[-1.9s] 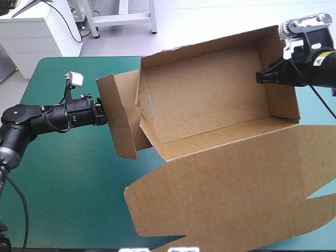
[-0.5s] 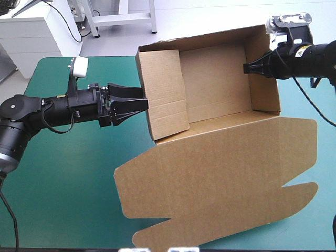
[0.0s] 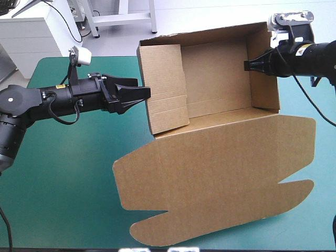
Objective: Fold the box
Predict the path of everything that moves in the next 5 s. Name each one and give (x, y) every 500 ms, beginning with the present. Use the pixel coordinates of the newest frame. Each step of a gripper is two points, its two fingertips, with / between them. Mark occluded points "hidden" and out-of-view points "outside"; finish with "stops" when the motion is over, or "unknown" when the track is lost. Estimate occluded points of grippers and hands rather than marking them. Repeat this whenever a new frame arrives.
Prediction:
brown cardboard box: (212, 138) (214, 134) (207, 136) (194, 144) (186, 153) (186, 163) (186, 175) stops
left gripper: (138, 82)/(151, 93) (155, 87)/(165, 89) (154, 91)/(162, 91) (143, 96)/(150, 96) (137, 101)/(143, 102) (137, 108)/(144, 109) (139, 120)/(146, 121) (128, 124)/(150, 129) (123, 112)/(146, 118) (90, 99)/(99, 123) (72, 133)/(78, 164)
right gripper: (260, 69)/(268, 69) (261, 67)/(269, 67) (253, 71)/(260, 71) (239, 79)/(245, 79) (229, 89)/(235, 89) (226, 100)/(232, 100) (222, 116)/(227, 115) (209, 119)/(230, 114) (204, 107)/(228, 102) (210, 98)/(231, 93) (210, 101)/(231, 96)

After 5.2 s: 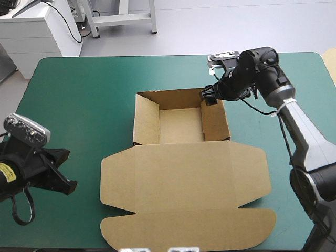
brown cardboard box: (185, 175) (185, 175) (186, 175) (198, 166) (225, 144) (253, 126) (277, 129) (289, 131) stops
left gripper: (69, 152)/(76, 183) (64, 177)/(74, 207) (64, 177)/(74, 207) (64, 177)/(74, 207) (64, 177)/(74, 207) (64, 177)/(74, 207) (64, 177)/(74, 207) (64, 177)/(74, 207) (64, 177)/(74, 207) (65, 177)/(75, 207) (72, 181)/(79, 211)
right gripper: (208, 104)/(230, 99) (206, 116)/(230, 111) (212, 118)/(227, 114) (229, 111)/(235, 109) (264, 94)/(270, 93) (297, 81)/(303, 81) (324, 88)/(326, 89) (335, 91)/(335, 94) (331, 76)/(335, 80) (292, 68)/(312, 68) (289, 110)/(317, 109)

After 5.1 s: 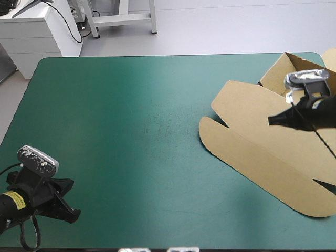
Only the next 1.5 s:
left gripper: (74, 182)/(80, 212) (79, 194)/(84, 226) (84, 205)/(88, 241) (89, 215)/(91, 251)
right gripper: (291, 123)/(320, 121) (290, 165)/(321, 162) (288, 206)/(322, 203) (287, 238)/(323, 234)

